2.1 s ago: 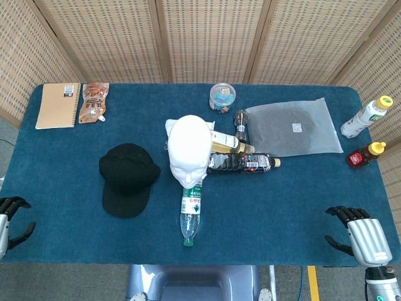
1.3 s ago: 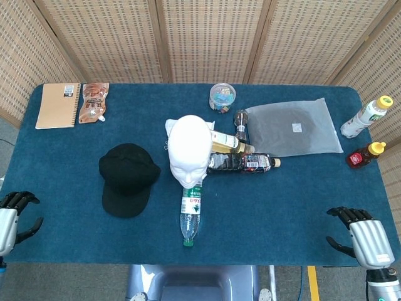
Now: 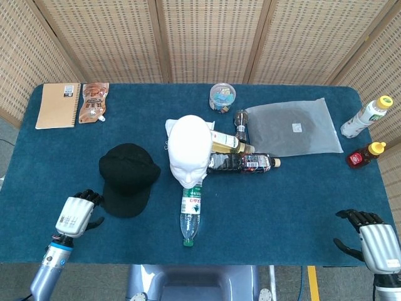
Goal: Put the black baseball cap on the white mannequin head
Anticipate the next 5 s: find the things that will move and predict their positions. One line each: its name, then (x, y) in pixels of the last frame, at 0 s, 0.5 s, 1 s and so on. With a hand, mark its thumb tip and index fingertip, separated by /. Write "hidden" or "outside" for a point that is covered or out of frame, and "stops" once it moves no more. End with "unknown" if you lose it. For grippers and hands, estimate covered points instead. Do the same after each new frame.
black baseball cap: (128, 179) (128, 179) (128, 179) (128, 179) (131, 168) (134, 155) (136, 144) (131, 137) (127, 132) (131, 114) (151, 87)
left robot hand: (103, 218)/(103, 201) (115, 217)/(113, 201) (120, 217)/(118, 201) (123, 217)/(121, 198) (125, 204)/(123, 185) (127, 186)/(126, 167) (131, 169)/(129, 149) (126, 162)/(125, 147) (118, 147)/(117, 135) (118, 128)/(117, 116) (139, 107)/(140, 95)
right robot hand: (334, 239)/(336, 214) (339, 240)/(341, 216) (342, 241)/(345, 216) (345, 241)/(348, 216) (347, 240)/(351, 216) (350, 240)/(354, 215) (352, 240)/(357, 215) (353, 239)/(357, 214) (352, 238)/(357, 214) (351, 238)/(356, 213) (349, 239)/(354, 214)

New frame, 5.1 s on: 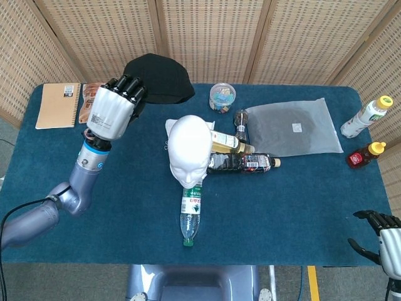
black baseball cap: (156, 81) (189, 94) (199, 110) (193, 124) (189, 135) (188, 145) (187, 149) (187, 151) stops
clear water bottle with green label: (191, 210) (191, 210) (191, 210) (191, 210) (191, 210) (193, 210) (212, 212) (232, 214) (238, 214) stops
left robot hand: (145, 102)/(145, 91) (180, 113)/(183, 102) (191, 132)/(195, 122) (183, 148)/(187, 139) (180, 161)/(185, 153) (182, 175)/(188, 168) (178, 178)/(182, 172) (175, 179)/(183, 166) (151, 182)/(163, 160) (111, 189)/(122, 161) (59, 205)/(58, 180)

